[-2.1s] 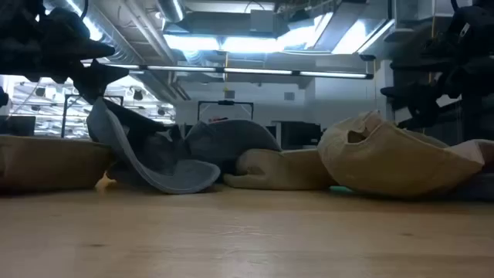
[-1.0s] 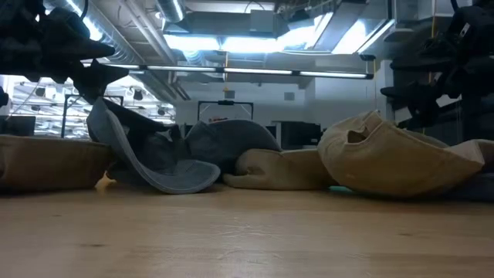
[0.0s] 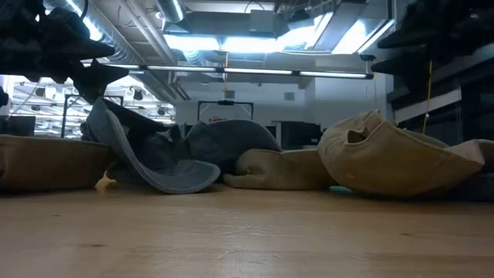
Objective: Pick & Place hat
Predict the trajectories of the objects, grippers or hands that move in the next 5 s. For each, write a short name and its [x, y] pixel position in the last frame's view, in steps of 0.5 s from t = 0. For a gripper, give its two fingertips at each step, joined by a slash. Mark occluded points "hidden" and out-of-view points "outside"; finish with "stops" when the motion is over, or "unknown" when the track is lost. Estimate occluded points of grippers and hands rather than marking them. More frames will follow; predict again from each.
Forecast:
tan baseball cap: [405, 157] [405, 157] [405, 157] [405, 157] [389, 146] [362, 128] [335, 110] [299, 64] [275, 53] [269, 118] [272, 122]
tan baseball cap: [284, 169] [284, 169] [284, 169] [284, 169] [283, 168] [281, 165] [279, 162] [282, 154] [289, 160] [289, 166] [315, 171]
gray baseball cap: [147, 151] [147, 151] [147, 151] [147, 151] [147, 151] [147, 151] [147, 151] [147, 151] [147, 151] [147, 151] [110, 149]
robot's right gripper: [374, 53]/[368, 74] [330, 58]/[330, 72] [364, 79]/[360, 87] [413, 135]/[397, 136] [406, 144]/[402, 144] [389, 129]/[388, 129] [338, 73]/[337, 73] [310, 34]/[311, 33] [302, 18]/[303, 17] [298, 98]/[299, 97] [304, 106]/[304, 109]

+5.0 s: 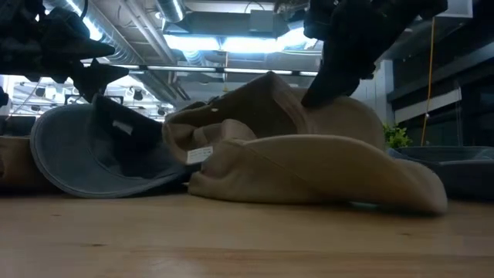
tan baseball cap: [272, 122] [267, 104] [280, 72] hidden hidden [276, 98] [284, 97] [266, 117] [264, 113] stops
tan baseball cap: [315, 171] [326, 168] [326, 168] [304, 163] [315, 162] [349, 166] stops
gray baseball cap: [110, 149] [108, 149] [109, 149] [74, 145] [44, 141] [50, 142] stops
dark gray baseball cap: [230, 147] [230, 155] [235, 157] hidden hidden [217, 154] stops
robot's right gripper: [304, 106]/[304, 109] [298, 68]/[298, 68] [298, 38]/[299, 37] [265, 115]/[270, 114] [282, 100]/[283, 99] [293, 8]/[293, 7] [293, 70]/[294, 67] [297, 119]/[303, 116] [321, 91]/[335, 110] [368, 90]/[391, 114] [413, 142]/[442, 167]

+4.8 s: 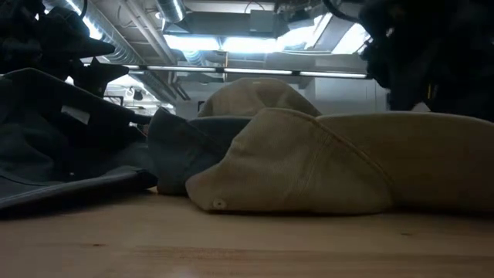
tan baseball cap: [264, 113] [264, 113] [256, 113] [238, 111] [236, 121] [218, 101] [180, 24] [221, 33] [212, 35] [203, 37] [199, 32]
tan baseball cap: [351, 163] [351, 163] [351, 162] [348, 163] [318, 166] [299, 167] stops
gray baseball cap: [51, 142] [51, 142] [51, 142] [51, 142] [58, 143] [62, 144] stops
dark gray baseball cap: [218, 154] [218, 154] [219, 154] [217, 155] [209, 159] [205, 160] stops
robot's left gripper: [128, 72]/[115, 53] [128, 72]/[115, 53] [128, 72]/[115, 53] [128, 72]/[115, 53] [128, 72]/[115, 53] [128, 72]/[115, 53] [128, 72]/[115, 53] [134, 63]/[125, 41] [135, 61]/[128, 36] [148, 45]/[144, 20] [176, 55]/[180, 39]
robot's right gripper: [398, 123]/[428, 152] [384, 138]/[408, 159] [369, 150]/[390, 172] [345, 153]/[361, 177] [316, 128]/[317, 130] [277, 87]/[277, 88] [255, 25]/[255, 26] outside/[284, 0] [287, 0]/[287, 1] [262, 0]/[262, 2] outside

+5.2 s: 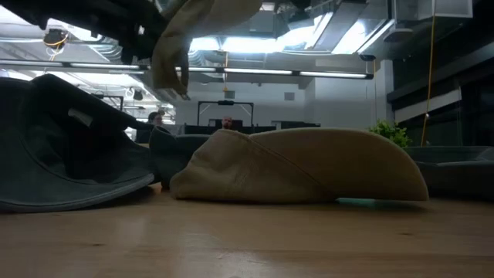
tan baseball cap: [198, 30] [202, 31] [208, 42] [234, 60] [236, 50] [229, 40] [231, 45] [226, 36] [214, 24] [208, 14] [202, 15]
robot's left gripper: [181, 51]/[187, 41] [193, 55]/[194, 54] [183, 22]/[183, 22] outside outside [179, 16]/[179, 15] [181, 31]/[181, 22] [183, 51]/[187, 38] [197, 35]/[198, 24] outside outside
robot's right gripper: outside outside outside [307, 18]/[307, 20] [310, 18]/[310, 19] [289, 0]/[289, 2] [289, 1]/[289, 4] outside outside outside outside

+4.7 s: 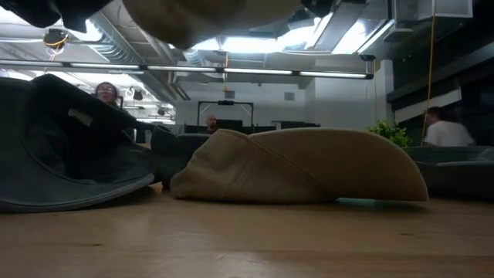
tan baseball cap: [207, 9] [199, 19] [190, 29] [187, 32] [187, 32] [194, 33] [222, 34] [252, 51] [257, 62] [251, 59] [251, 60]
robot's left gripper: outside outside outside outside outside outside outside [195, 23]/outside [216, 41]/[220, 21] [227, 55]/[233, 37] [233, 47]/[235, 40]
robot's right gripper: outside outside/[265, 7] outside/[261, 18] outside/[225, 2] outside/[201, 15] [201, 4]/[201, 6] [226, 7]/[226, 7] [277, 34]/[277, 34] [255, 39]/[255, 40] [251, 35]/[251, 35] [250, 34]/[250, 34]

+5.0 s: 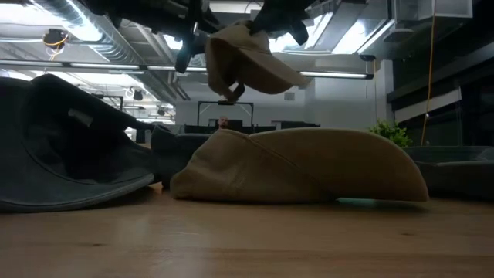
tan baseball cap: [251, 60] [247, 56] [216, 47] [202, 44] [206, 45] [206, 45] [207, 43] [210, 32] [224, 29] [228, 21] [214, 6]
robot's left gripper: [233, 47]/[235, 40] [229, 27]/[229, 25] outside outside outside outside outside outside outside outside outside
robot's right gripper: [250, 34]/[250, 34] [255, 40]/[255, 40] [252, 30]/[254, 34] [270, 39]/[272, 55] [279, 24]/[278, 37] [291, 27]/[289, 40] [286, 19]/[285, 43] [267, 16]/[267, 42] outside [263, 15]/[265, 36] [261, 18]/[263, 42]

